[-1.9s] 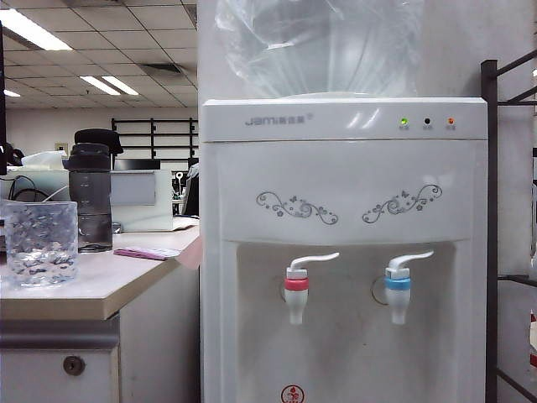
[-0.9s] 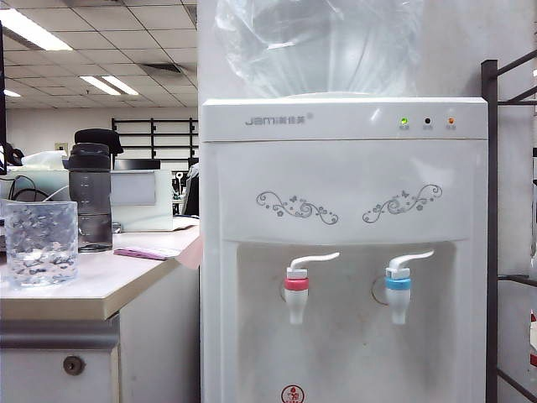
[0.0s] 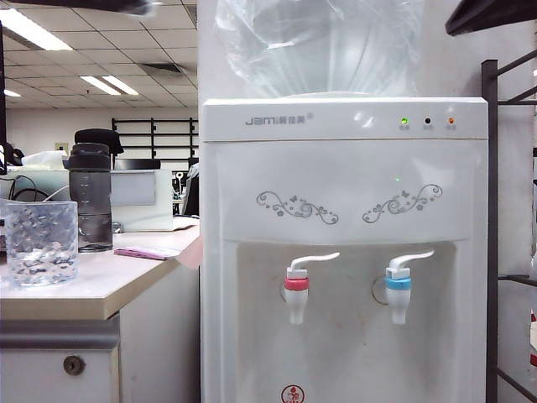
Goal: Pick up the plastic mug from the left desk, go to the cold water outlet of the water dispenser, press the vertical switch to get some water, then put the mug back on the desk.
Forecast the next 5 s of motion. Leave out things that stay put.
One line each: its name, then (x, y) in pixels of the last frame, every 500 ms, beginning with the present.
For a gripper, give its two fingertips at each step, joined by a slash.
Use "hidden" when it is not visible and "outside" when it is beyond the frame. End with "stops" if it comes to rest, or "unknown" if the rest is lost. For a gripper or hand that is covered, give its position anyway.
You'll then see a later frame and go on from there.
white lever of the blue tap: (409, 259) (409, 259) (409, 259) (409, 259) (409, 259) (409, 259) (411, 259) (414, 259) (423, 263) (417, 260) (417, 259)
robot's left gripper: (141, 10)/(142, 9) (146, 29)/(147, 28) (146, 30)/(147, 29) (146, 30)/(147, 29) (146, 31)/(147, 30) (145, 31)/(147, 30) (146, 31)/(147, 30) (146, 31)/(147, 30) (146, 31)/(147, 30) (145, 31)/(147, 30) (144, 36)/(145, 35)
robot's right gripper: (447, 35)/(448, 36) (456, 122)/(458, 123) (484, 176)/(510, 216) (471, 206)/(491, 246) (424, 234)/(437, 271) (423, 245)/(437, 282) (407, 260)/(421, 293) (419, 267)/(420, 270) (429, 275)/(431, 282) (435, 297)/(467, 358) (460, 246)/(474, 279)

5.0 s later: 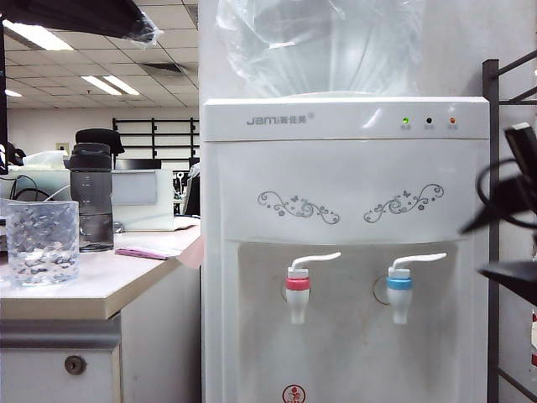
robot's left gripper: (144, 36)/(145, 35) (144, 36)/(145, 35) (144, 36)/(145, 35) (144, 36)/(145, 35) (144, 37)/(145, 36) (144, 36)/(145, 35) (146, 26)/(147, 25) outside outside outside outside
robot's right gripper: (459, 244)/(472, 277) (455, 254)/(455, 254) (437, 258)/(438, 259) (409, 266)/(410, 268) (423, 254)/(424, 255) (417, 137)/(418, 139) (423, 16)/(424, 17) outside outside outside outside

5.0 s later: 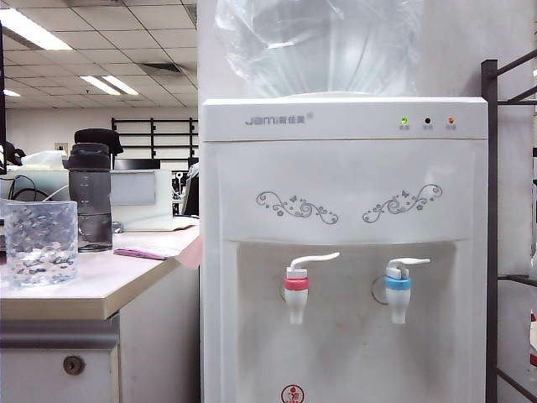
clear textured plastic mug: (40, 243) (40, 243) (40, 243) (40, 243) (43, 243) (47, 242) (48, 242) (48, 242) (50, 241) (52, 241) (48, 242)
robot's left gripper: outside outside outside outside outside outside/(7, 250) outside outside/(4, 238) outside/(11, 236) outside/(1, 237) outside

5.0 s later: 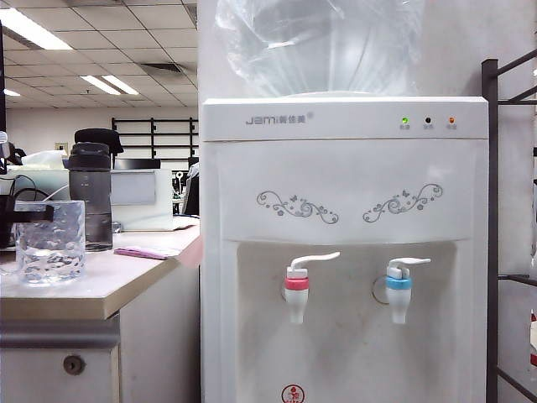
clear textured plastic mug: (48, 242) (45, 241) (50, 240) (67, 212) (85, 167) (89, 116) (85, 69) (161, 64) (205, 143) (280, 245) (340, 285)
robot's left gripper: outside outside (0, 233)/(3, 233) (15, 202)/(18, 202) (46, 168)/(48, 167) (55, 125)/(57, 124) (50, 90)/(52, 89) (124, 84)/(126, 83) (173, 142)/(175, 141) (239, 216)/(242, 216) (296, 260)/(299, 260)

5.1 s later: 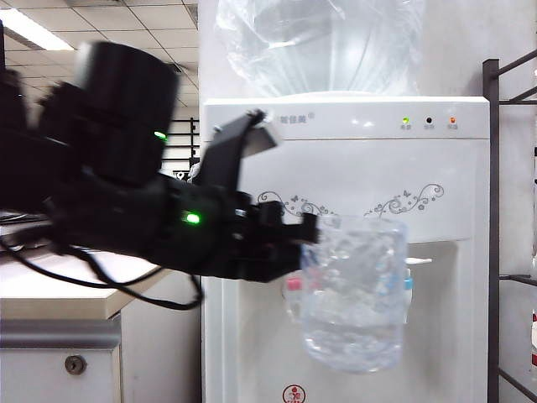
clear textured plastic mug: (352, 292) (400, 329) (398, 365) (423, 375) (424, 378) (425, 378) (410, 394) (412, 380) (415, 379) (421, 371) (421, 373)
robot's left gripper: (301, 259)/(304, 259) (344, 290)/(347, 291) (339, 332)/(342, 333) (362, 338)/(365, 338) (367, 346)/(369, 346) (367, 346)/(370, 347) (355, 368)/(357, 368) (352, 358)/(355, 358) (354, 355)/(357, 355) (362, 352)/(364, 352) (363, 353)/(365, 353)

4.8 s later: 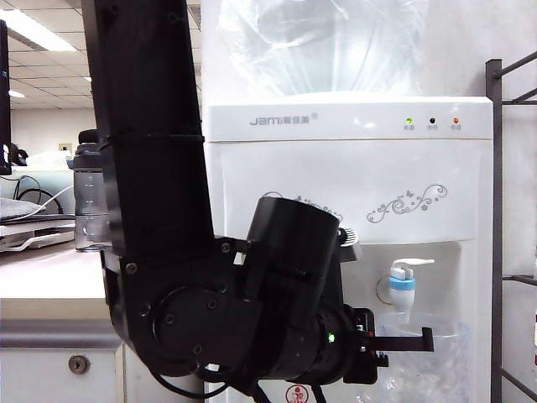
clear textured plastic mug: (422, 372) (420, 376) (420, 389) (412, 380) (411, 380) (411, 383) (411, 386) (414, 388) (415, 391) (437, 400) (426, 397)
robot's left gripper: (362, 353)/(365, 353) (365, 356)/(367, 356) (363, 364)/(366, 364) (353, 362)/(356, 362) (352, 363)/(355, 363) (354, 370)/(356, 370) (356, 368)/(359, 368) (360, 368)/(363, 368) (364, 369)/(367, 370) (366, 367)/(368, 368) (369, 373)/(372, 374)

